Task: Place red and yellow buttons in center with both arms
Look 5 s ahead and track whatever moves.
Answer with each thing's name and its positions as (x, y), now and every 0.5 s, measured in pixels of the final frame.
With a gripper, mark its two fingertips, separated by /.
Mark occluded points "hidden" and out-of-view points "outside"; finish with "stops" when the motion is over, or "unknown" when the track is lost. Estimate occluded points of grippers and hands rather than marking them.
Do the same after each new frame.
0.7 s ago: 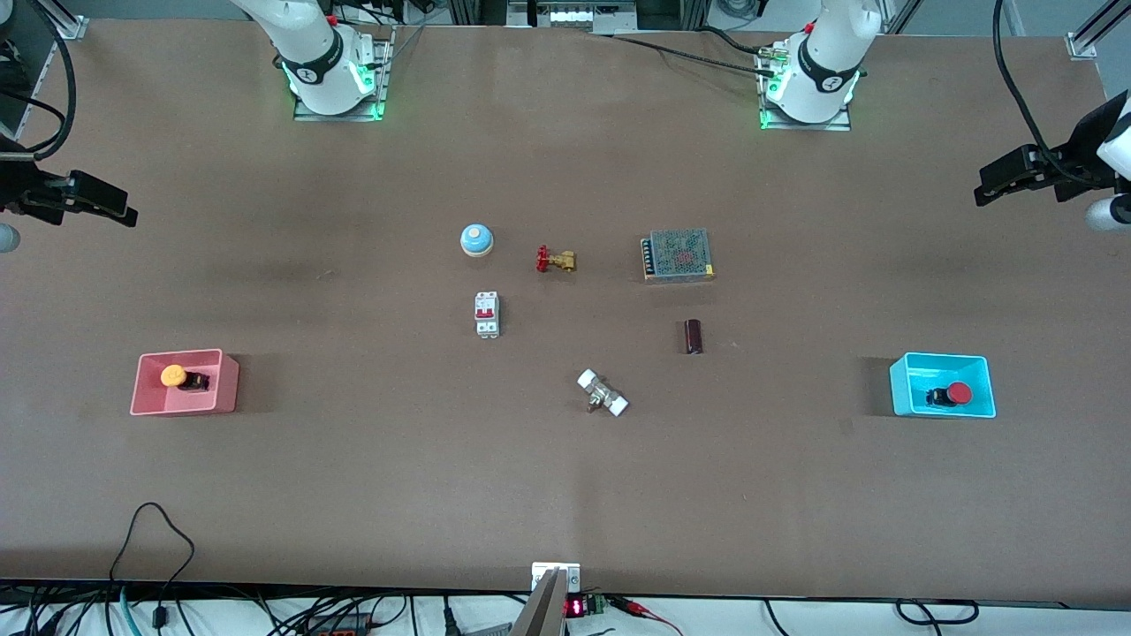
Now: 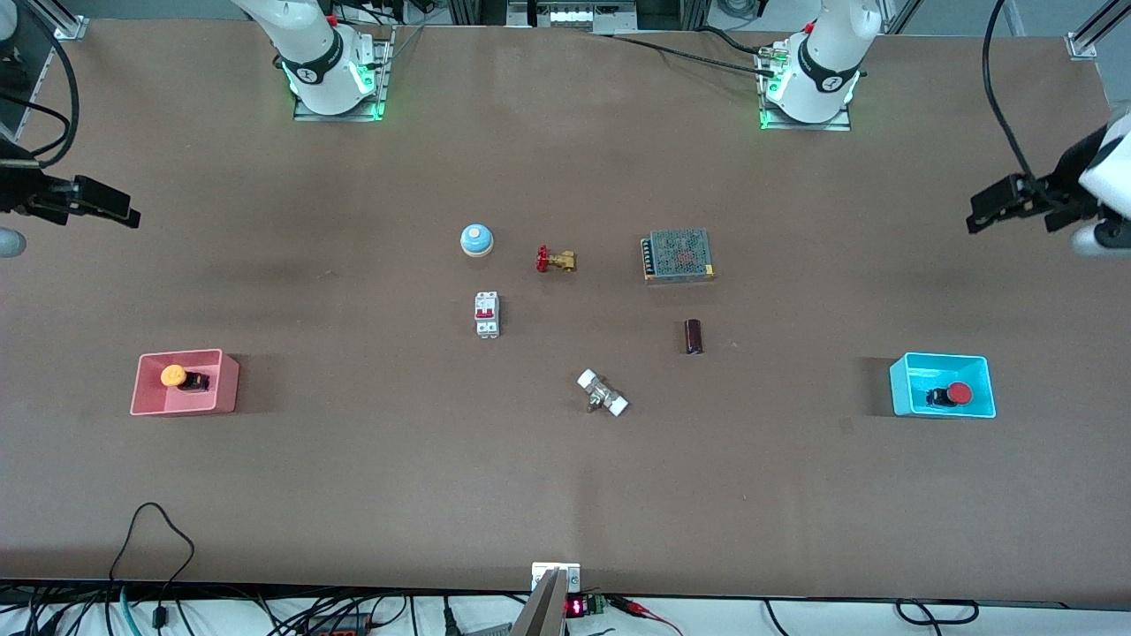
yellow push button: (184, 378) (184, 378) (184, 378) (184, 378) (184, 378) (184, 378) (184, 378) (184, 378) (167, 375) (169, 371) (257, 365)
red push button: (949, 394) (949, 394) (949, 394) (949, 394) (949, 394) (949, 394) (949, 394) (955, 394) (897, 390) (824, 382) (761, 359)
robot's left gripper: (972, 227)/(1044, 225) (949, 330)/(1009, 329) (932, 374)/(985, 373) (948, 387)/(999, 387) (934, 392)/(983, 393) (925, 394)/(972, 397) (933, 397)/(958, 399) (944, 398)/(963, 400) (941, 396)/(961, 397) (803, 384)/(821, 382) (755, 363)/(773, 361)
robot's right gripper: (67, 218)/(133, 221) (84, 283)/(144, 289) (128, 352)/(181, 355) (133, 376)/(185, 377) (147, 375)/(197, 374) (154, 376)/(203, 376) (162, 377)/(205, 377) (173, 377)/(194, 377) (160, 384)/(182, 383) (150, 367)/(175, 364) (246, 361)/(269, 360)

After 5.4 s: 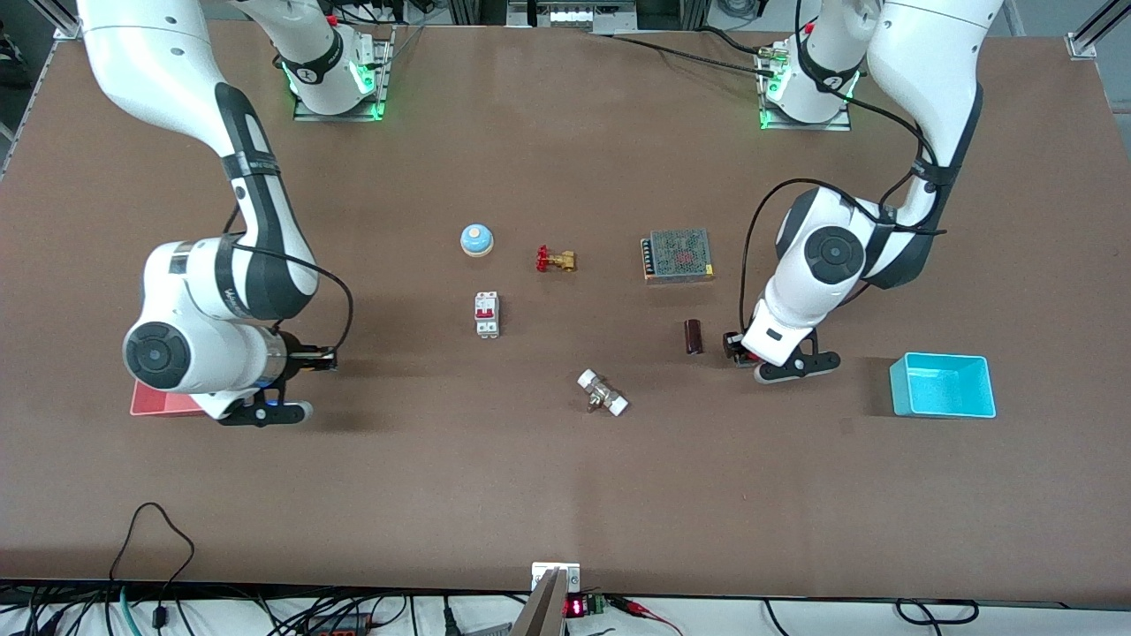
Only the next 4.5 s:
yellow push button: (320, 360) (370, 359) (393, 354) stops
robot's left gripper: (740, 356)/(758, 353) (738, 357)/(756, 354) (734, 361)/(756, 356) (728, 366)/(774, 355) (790, 377)/(840, 366) (843, 348)/(899, 343) (908, 277)/(972, 277) (958, 241)/(1026, 239) (980, 222)/(1050, 219) (990, 201)/(1062, 198)
robot's right gripper: (309, 357)/(331, 357) (359, 355)/(379, 356) (389, 353)/(409, 354) (380, 350)/(413, 354) (354, 359)/(402, 366) (283, 330)/(337, 341) (233, 320)/(288, 333) (69, 269)/(134, 277) (58, 236)/(127, 242) (61, 222)/(129, 227)

